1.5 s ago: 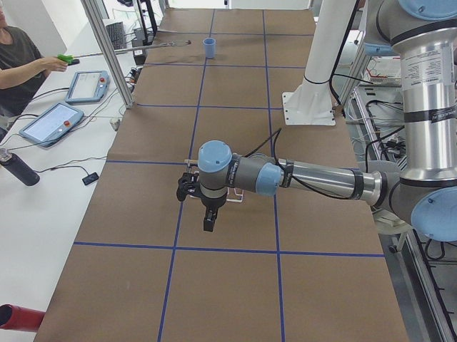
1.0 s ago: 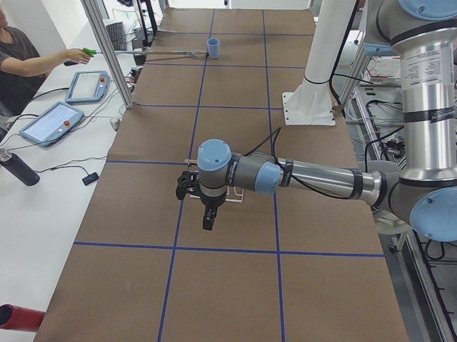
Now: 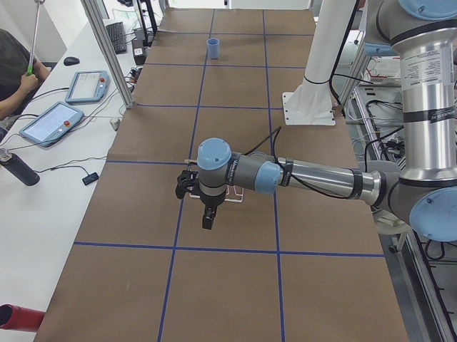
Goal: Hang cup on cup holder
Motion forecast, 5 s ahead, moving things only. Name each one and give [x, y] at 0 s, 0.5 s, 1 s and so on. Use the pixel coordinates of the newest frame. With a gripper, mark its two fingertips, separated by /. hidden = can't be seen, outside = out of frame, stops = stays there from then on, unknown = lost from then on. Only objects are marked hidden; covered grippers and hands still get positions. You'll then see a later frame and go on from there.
robot's right gripper: [224, 5]/outside [224, 5]/outside [224, 5]/outside [224, 5]/outside [224, 7]/[222, 2] [220, 15]/[217, 11] [213, 28]/[212, 23] [211, 38]/[209, 33] [212, 43]/[210, 37] [212, 43]/[212, 42] [208, 34]/[208, 34]

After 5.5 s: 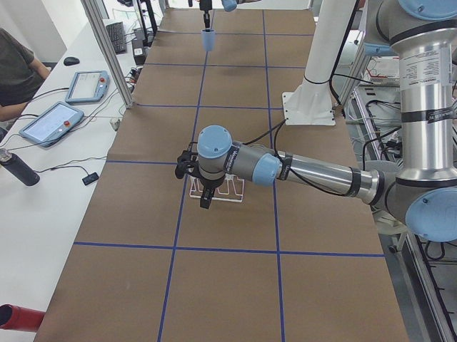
light blue cup: [208, 41] [210, 47] [214, 47] [219, 45] [221, 42] [222, 40] [223, 37] [225, 32] [227, 31] [230, 30] [232, 29]
robot's left gripper: [207, 203]/[214, 180] [200, 160]/[205, 137] [198, 112]/[199, 91] [207, 89]/[205, 68] [213, 87]/[210, 67] [219, 81]/[215, 62] [224, 64]/[218, 45] [227, 54]/[219, 37] [231, 52]/[223, 36] [235, 46]/[227, 30] [236, 45]/[228, 28]
robot's right gripper: [207, 34]/[207, 34] [210, 42]/[210, 42] [211, 42]/[211, 42] [217, 40]/[217, 40] [224, 45]/[224, 45] [223, 42]/[223, 42] [224, 41]/[225, 42] [227, 36]/[227, 37] [230, 34]/[231, 34] [234, 34]/[234, 34] [236, 34]/[236, 35]

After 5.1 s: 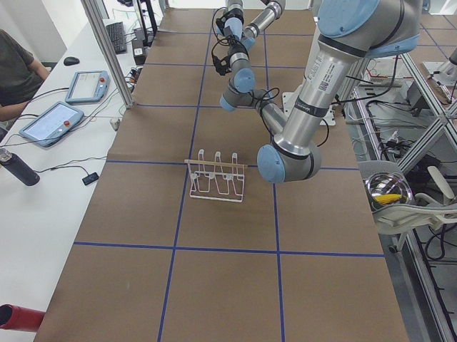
light blue cup: [233, 28] [231, 31] [229, 33] [220, 41] [193, 64] [174, 92] [185, 111] [196, 130] [198, 136] [199, 140] [200, 144]
robot's left gripper: [236, 45]/[228, 28] [236, 43]/[230, 30] [236, 43]/[230, 31] [224, 54]/[221, 41] [197, 76]/[195, 61] [174, 101]/[175, 85] [177, 116]/[179, 101] [193, 131]/[195, 119] [194, 140]/[196, 129] [196, 142]/[197, 131] [196, 146]/[198, 134]
robot's right gripper: [236, 34]/[236, 35] [236, 34]/[236, 35] [230, 25]/[237, 37] [226, 17]/[231, 34] [221, 26]/[220, 37] [216, 26]/[213, 29] [210, 20]/[207, 18] [213, 16]/[210, 11] [215, 13]/[211, 8] stops

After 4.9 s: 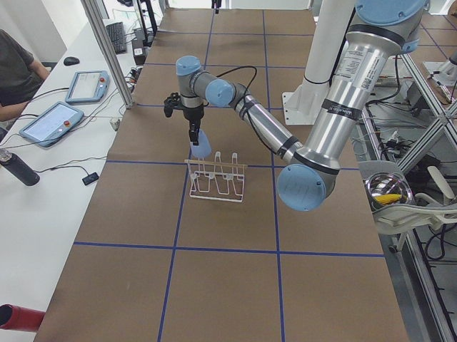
light blue cup: [200, 144] [199, 148] [200, 153] [201, 158] [202, 161] hidden hidden hidden hidden hidden hidden
robot's left gripper: [196, 145]/[198, 134] [195, 150]/[197, 139] [195, 153]/[198, 142] [196, 157]/[199, 142] [194, 160]/[199, 143] [188, 190]/[198, 172] [190, 205]/[200, 185] [191, 204]/[200, 184] [196, 193]/[203, 172] stops
robot's right gripper: [215, 13]/[212, 8] [215, 13]/[212, 8] [215, 13]/[212, 8] [216, 13]/[212, 8] [217, 10]/[214, 5] [218, 9]/[215, 4] [220, 8]/[217, 3] [221, 9]/[218, 4] [221, 10]/[218, 4] stops

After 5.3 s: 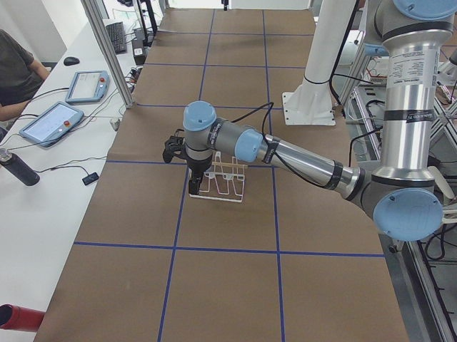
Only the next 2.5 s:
robot's left gripper: [196, 193]/[203, 172] [195, 201]/[202, 180] [195, 203]/[202, 182] [194, 202]/[201, 181] stops

